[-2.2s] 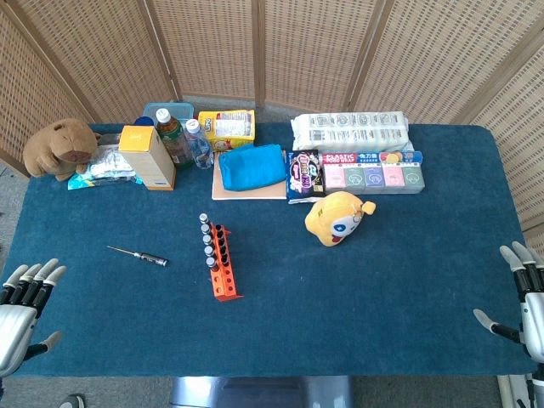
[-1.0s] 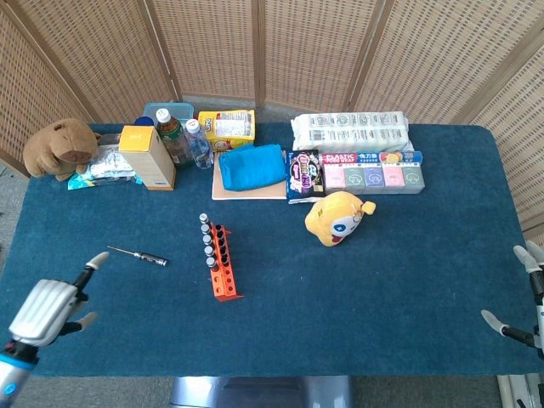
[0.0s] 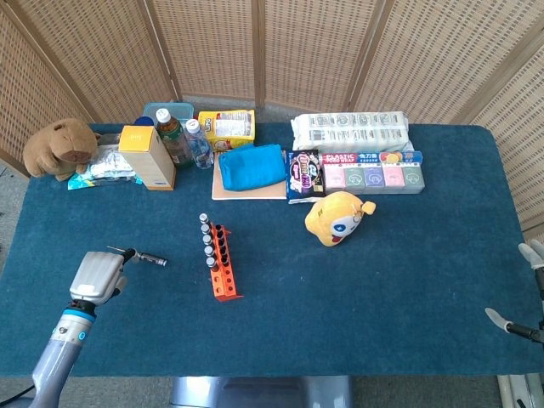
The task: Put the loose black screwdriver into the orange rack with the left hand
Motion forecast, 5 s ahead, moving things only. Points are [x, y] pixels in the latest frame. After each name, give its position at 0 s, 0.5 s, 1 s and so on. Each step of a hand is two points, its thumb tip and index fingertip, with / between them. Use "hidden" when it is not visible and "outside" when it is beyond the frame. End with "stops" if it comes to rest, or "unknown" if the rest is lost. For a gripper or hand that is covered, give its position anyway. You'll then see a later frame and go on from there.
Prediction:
black screwdriver: [141, 256] [141, 256] [141, 256] [141, 256] [141, 256] [140, 256] [146, 253] [137, 253] [133, 262] [149, 276] [168, 275]
left robot hand: [126, 279]/[137, 260] [143, 270]/[152, 258] [151, 267]/[159, 256] [158, 267]/[165, 258] [160, 266]/[166, 258] [160, 266]/[164, 260] [157, 268]/[161, 262] [138, 266]/[144, 259] [126, 275]/[134, 267] [136, 286]/[145, 279] [152, 283]/[161, 276]
right robot hand: [486, 309]/[519, 245] [489, 309]/[522, 245] [488, 309]/[522, 245] [491, 309]/[526, 245] [493, 309]/[528, 245] [494, 309]/[530, 244] [491, 309]/[526, 244] [488, 310]/[520, 246] [485, 310]/[516, 246] [481, 309]/[509, 246] [480, 307]/[507, 245]

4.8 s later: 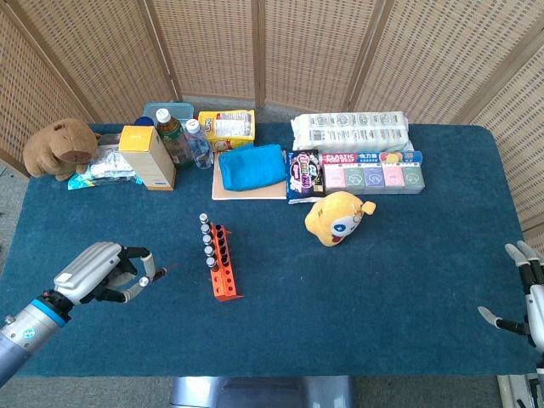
black screwdriver: [157, 275] [184, 275] [193, 277] [195, 279] [195, 281] [195, 278] stops
left robot hand: [143, 284]/[151, 278] [167, 281]/[176, 273] [178, 283]/[186, 273] [182, 284]/[189, 274] [182, 285]/[189, 275] [183, 283]/[189, 272] [184, 281]/[191, 271] stops
right robot hand: [479, 308]/[506, 246] [481, 306]/[509, 245] [484, 306]/[512, 244] [486, 305]/[515, 244] [487, 304]/[517, 243] [488, 304]/[519, 242] [489, 303]/[521, 242] stops

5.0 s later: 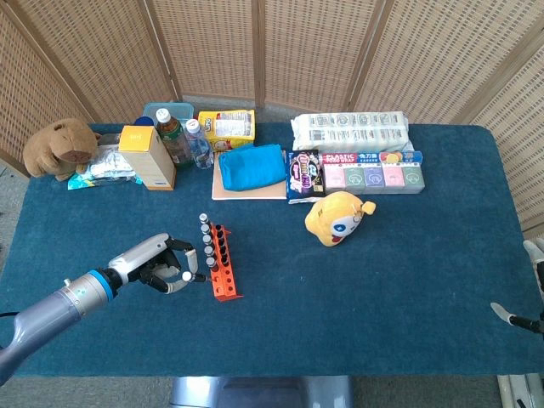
black screwdriver: [199, 278] [201, 275] [206, 275] [214, 277] [220, 275] [220, 275] [220, 275] [220, 275] hidden hidden hidden
left robot hand: [187, 281]/[194, 272] [190, 278]/[197, 269] [194, 276]/[203, 267] [200, 273]/[212, 263] [207, 267]/[220, 251] [230, 260]/[240, 243] [257, 258]/[246, 250] [259, 262]/[239, 257] [267, 288]/[246, 261] [265, 294]/[244, 262] [265, 296]/[246, 264]

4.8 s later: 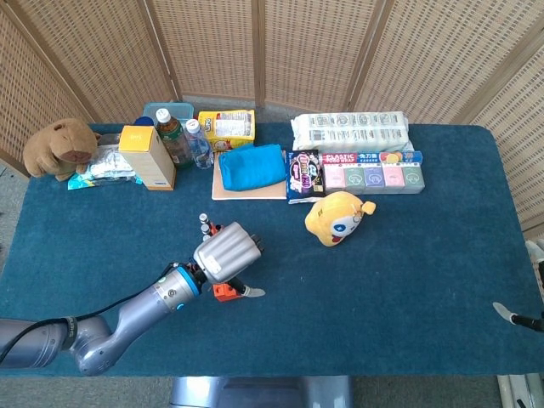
left robot hand: [264, 293]/[244, 263] [267, 301]/[249, 267] [265, 304]/[249, 268] [259, 305]/[245, 269] [254, 307]/[242, 270] [253, 307]/[242, 271] [257, 303]/[246, 269] [258, 307]/[247, 271] [252, 309]/[243, 273] [251, 307]/[241, 271] [255, 303]/[246, 269]

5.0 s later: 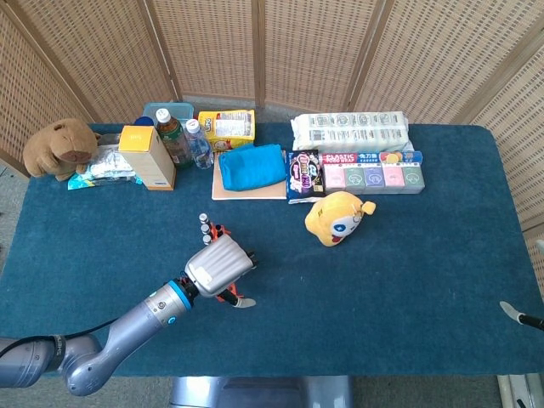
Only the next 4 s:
left robot hand: [255, 303]/[246, 269] [248, 298]/[241, 267] [244, 296]/[239, 266] [240, 295]/[237, 267] [236, 300]/[235, 269] [236, 300]/[234, 270] [239, 300]/[236, 273] [233, 302]/[232, 274] [230, 301]/[228, 274]

